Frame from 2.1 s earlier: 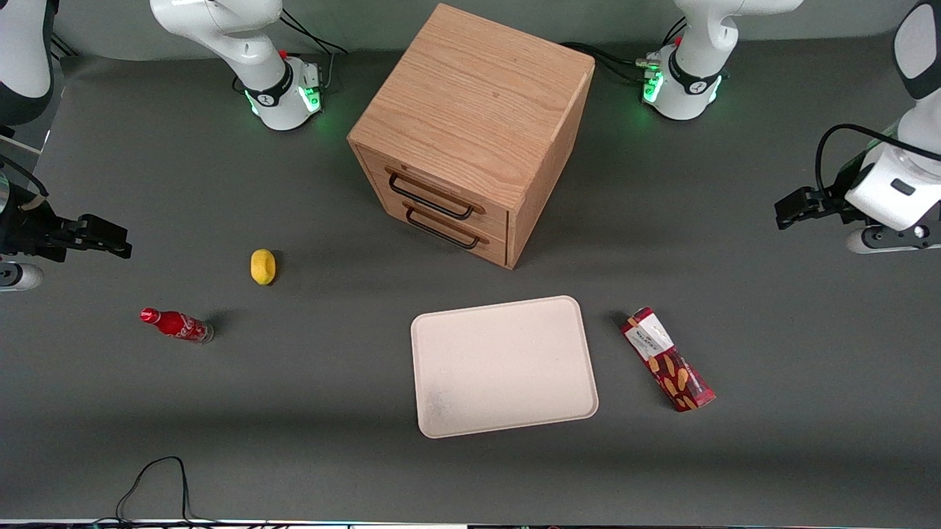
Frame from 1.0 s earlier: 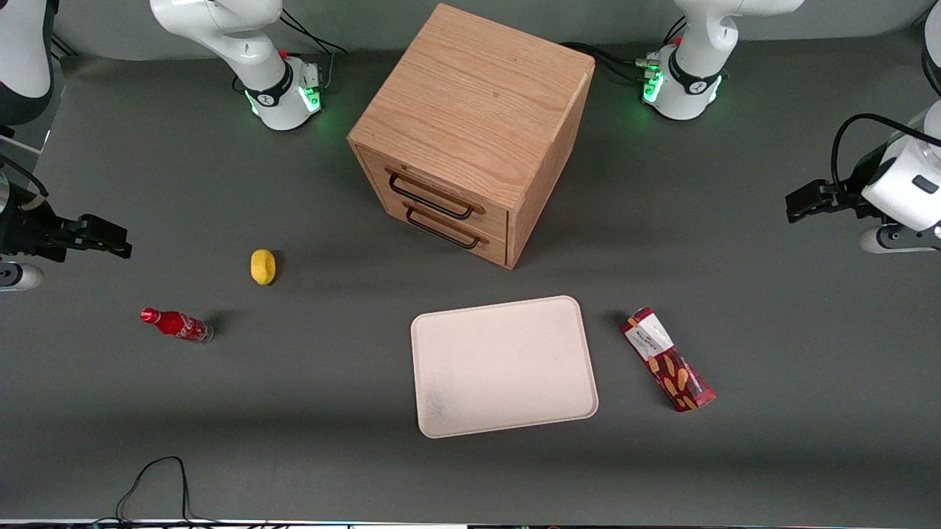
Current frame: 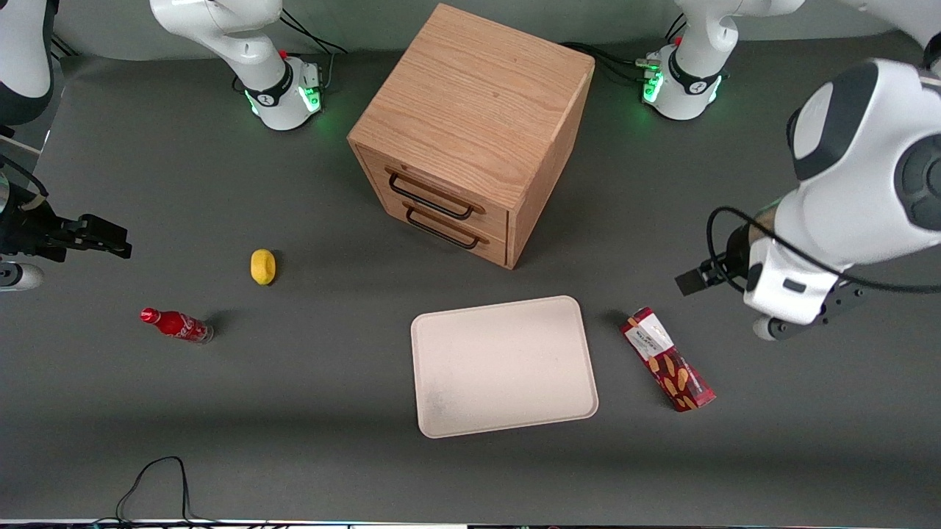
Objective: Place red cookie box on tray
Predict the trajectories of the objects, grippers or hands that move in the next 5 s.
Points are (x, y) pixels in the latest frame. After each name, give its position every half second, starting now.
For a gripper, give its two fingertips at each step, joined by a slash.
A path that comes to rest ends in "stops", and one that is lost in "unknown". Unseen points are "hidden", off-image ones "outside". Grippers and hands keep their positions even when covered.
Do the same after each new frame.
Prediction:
red cookie box: (668, 360) (668, 360) (668, 360) (668, 360) (668, 360) (668, 360) (668, 360) (673, 354) (687, 330) (718, 274) (704, 257)
gripper: (684, 284)/(735, 260) (687, 298)/(735, 269) (677, 315)/(720, 288) (659, 331)/(696, 306) (655, 342)/(688, 318) (654, 355)/(686, 331) (659, 361)/(688, 342) (673, 355)/(676, 354) (683, 338)/(684, 338) (728, 258)/(730, 257) (713, 250)/(715, 249)

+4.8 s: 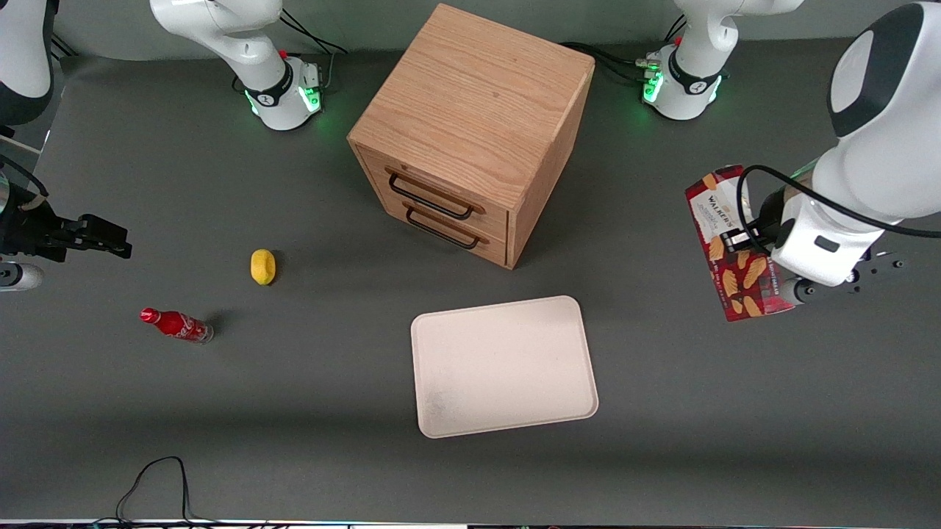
red cookie box: (740, 244) (652, 277) (610, 324) (587, 357) (588, 364) stops
gripper: (735, 246)/(737, 246) (649, 278)/(650, 277) (551, 327)/(553, 326) (583, 366)/(584, 365) (582, 366)/(583, 366) (576, 367)/(589, 364) (562, 369)/(604, 361) (570, 365)/(614, 356) (629, 315)/(684, 309) (735, 240)/(797, 234) (815, 213)/(881, 204)

